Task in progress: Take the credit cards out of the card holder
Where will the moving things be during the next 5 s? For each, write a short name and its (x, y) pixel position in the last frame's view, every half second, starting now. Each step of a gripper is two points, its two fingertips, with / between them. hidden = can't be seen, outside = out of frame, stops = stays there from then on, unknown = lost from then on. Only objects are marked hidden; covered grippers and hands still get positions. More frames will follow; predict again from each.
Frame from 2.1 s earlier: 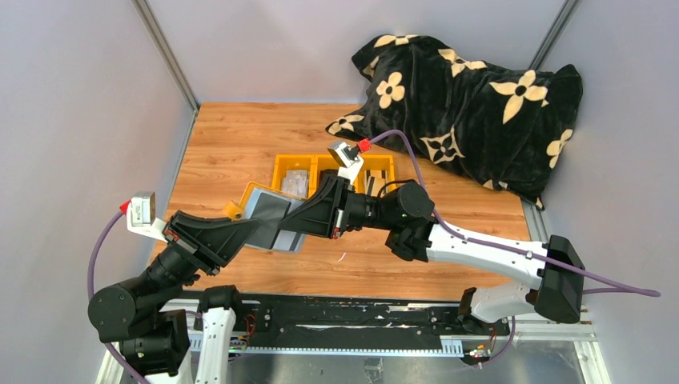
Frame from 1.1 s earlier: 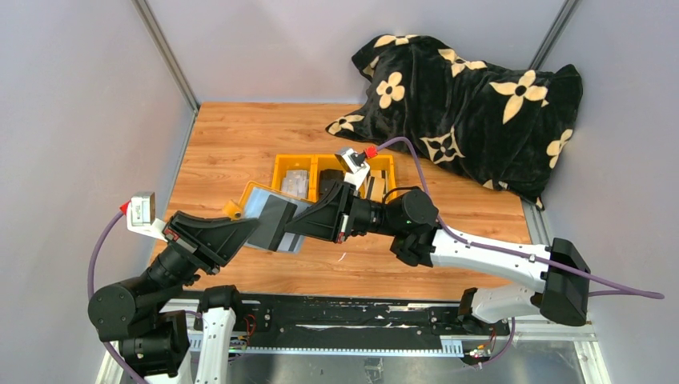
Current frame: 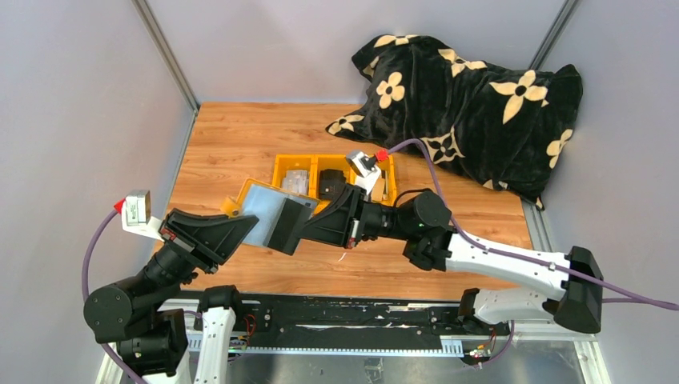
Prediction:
yellow card holder with clear sleeves: (276, 216) (272, 204) (279, 218) (283, 224) (285, 226) (285, 235) (285, 249) (284, 243) (281, 245) (284, 250) (288, 254)
black credit card: (287, 226) (341, 188) (332, 184) (333, 185) (333, 185) hidden hidden hidden (333, 185) hidden hidden
white credit card with dark stripe: hidden (283, 213) (290, 228) (295, 232) (296, 234) (297, 243) (298, 258) (296, 260) (289, 267) (288, 267) (288, 273)
robot's left gripper: (255, 213)/(255, 213) (255, 203)/(255, 203) (264, 217)/(264, 217) (265, 223)/(265, 223) (265, 225)/(265, 225) (268, 232)/(268, 232) (274, 249)/(274, 249) (272, 241)/(278, 264) (270, 239)/(272, 243) (276, 246)/(276, 246) (277, 248)/(278, 256)
robot's right gripper: (294, 231)/(294, 231) (346, 194)/(346, 194) (336, 183)/(336, 183) (327, 181)/(327, 181) (319, 169)/(335, 168) (324, 166)/(335, 151) (291, 263)/(287, 238) (284, 235)/(284, 235) (284, 235)/(284, 235) (280, 244)/(281, 224) (284, 254)/(284, 254)

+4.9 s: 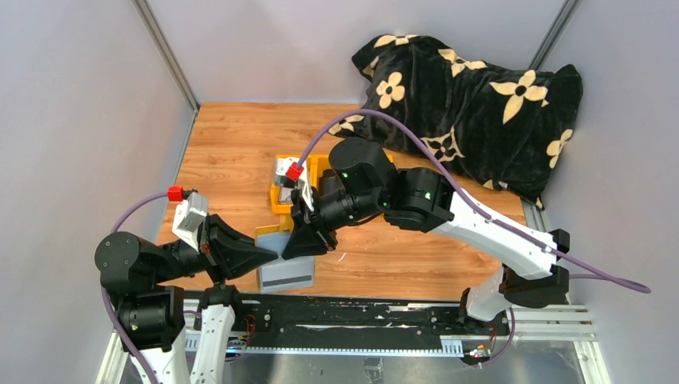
yellow card holder with clear sleeves: (285, 258) (297, 244) (282, 225) (299, 201) (303, 188) (301, 178) (300, 170) (299, 179) (299, 192) (299, 201) (302, 205)
white credit card with dark stripe: (286, 277) (292, 262) (268, 242) (283, 213) (285, 198) (283, 187) (280, 179) (281, 186) (282, 196) (283, 204) (284, 206)
robot's left gripper: (278, 253)/(278, 253) (275, 241)/(279, 261) (268, 227)/(278, 254) (258, 195)/(270, 208) (263, 192)/(266, 204) (272, 178)/(279, 201) (290, 186)/(292, 197) (290, 188)/(291, 189) (289, 201)/(290, 202) (284, 200)/(291, 213) (290, 204)/(290, 205)
robot's right gripper: (282, 256)/(282, 251) (298, 242)/(298, 242) (286, 223)/(286, 223) (306, 197)/(306, 197) (303, 185)/(303, 185) (306, 170)/(306, 170) (306, 167)/(306, 167) (309, 179)/(312, 175) (301, 187)/(309, 179) (311, 201)/(312, 200) (312, 202)/(313, 199)

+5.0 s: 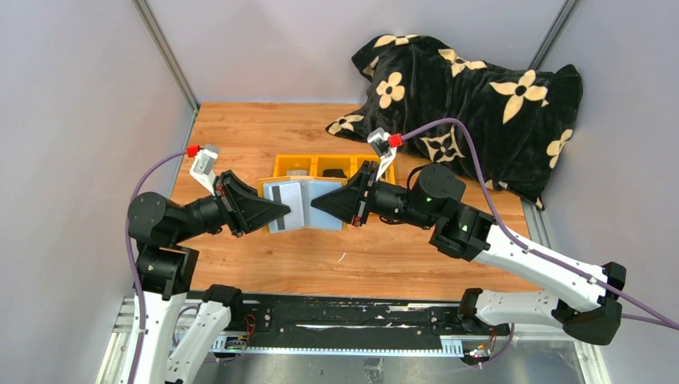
white credit card with dark stripe: (284, 206) (284, 204) (284, 200) (282, 202) (283, 204) (284, 206) (293, 208) (295, 208) (297, 209) stops
robot's right gripper: (312, 201)/(312, 200) (345, 184)/(353, 170) (299, 213)/(308, 201) (299, 212)/(304, 205) (293, 207)/(295, 204) (298, 209)/(298, 209) (307, 212)/(307, 212) (308, 214)/(308, 213) (304, 211)/(304, 211) (307, 212)/(307, 212) (310, 215)/(310, 215)

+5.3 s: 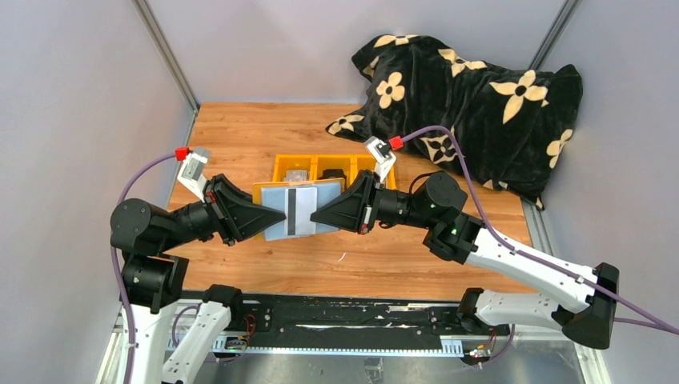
yellow card holder with clear sleeves: (299, 209) (297, 208) (297, 208) (297, 208) (297, 208) (295, 207) (294, 208) (294, 220) (294, 222) (294, 222) (291, 227)
white credit card with dark stripe: (302, 211) (303, 211) (303, 211) (307, 211) (318, 210) (345, 196) (384, 167) (377, 177) (339, 155) (306, 176) (295, 186)
robot's left gripper: (284, 209)/(284, 211) (283, 209)/(283, 211) (283, 209)/(283, 211) (282, 209)/(283, 211) (281, 209)/(281, 211) (280, 206)/(280, 208) (280, 210)/(280, 212) (278, 220)/(278, 223) (277, 223)/(277, 226) stops
robot's right gripper: (311, 215)/(311, 215) (313, 221)/(313, 219) (310, 221)/(309, 219) (313, 219)/(313, 219) (324, 217)/(324, 217) (357, 205)/(357, 205) (389, 174)/(389, 174) (381, 181)/(381, 181) (342, 159)/(342, 159) (298, 184)/(298, 184) (287, 178)/(299, 181)

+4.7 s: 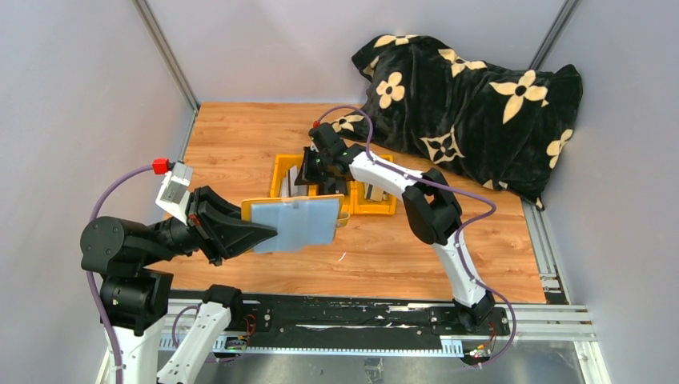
yellow card holder with clear sleeves: (294, 223) (292, 228) (293, 232) (293, 237) (297, 236) (302, 233) (297, 235) (289, 237) (290, 241) (290, 235) (289, 229)
robot's left gripper: (276, 224)/(277, 227) (275, 227)/(276, 230) (277, 232)/(277, 236) (277, 235)/(277, 238) (276, 227)/(279, 246) (275, 238)/(276, 252) (273, 226)/(276, 241) (276, 233)/(276, 233) (278, 242)/(278, 242) (280, 245)/(280, 245) (279, 233)/(281, 258)
robot's right gripper: (296, 184)/(296, 184) (287, 173)/(305, 177) (327, 154)/(336, 142) (314, 242)/(310, 217) (308, 228)/(308, 228) (317, 223)/(317, 223) (311, 232)/(311, 232) (306, 235)/(307, 230) (308, 220)/(309, 189) (279, 233)/(279, 231) (296, 216)/(296, 216)

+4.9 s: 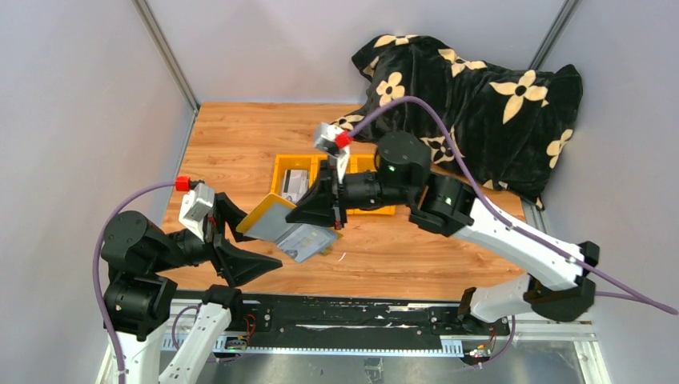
yellow card holder with clear sleeves: (287, 227) (293, 237) (294, 245) (301, 242) (302, 233) (296, 227) (295, 227) (295, 233) (297, 237) (290, 241) (300, 236)
robot's left gripper: (279, 231)/(282, 260) (277, 233)/(278, 234) (278, 242)/(278, 242) (278, 233)/(282, 258) (277, 230)/(282, 265) (281, 236)/(282, 258) (283, 242)/(283, 243) (284, 251)/(284, 252) (281, 242)/(283, 264) (280, 246)/(280, 258) (279, 240)/(281, 263)
robot's right gripper: (286, 217)/(286, 217) (297, 224)/(297, 224) (285, 242)/(284, 220) (285, 246)/(285, 246) (305, 229)/(305, 229) (288, 221)/(288, 221) (299, 228)/(302, 214) (301, 225)/(301, 225) (308, 231)/(308, 231) (300, 234)/(300, 234) (311, 231)/(311, 231)

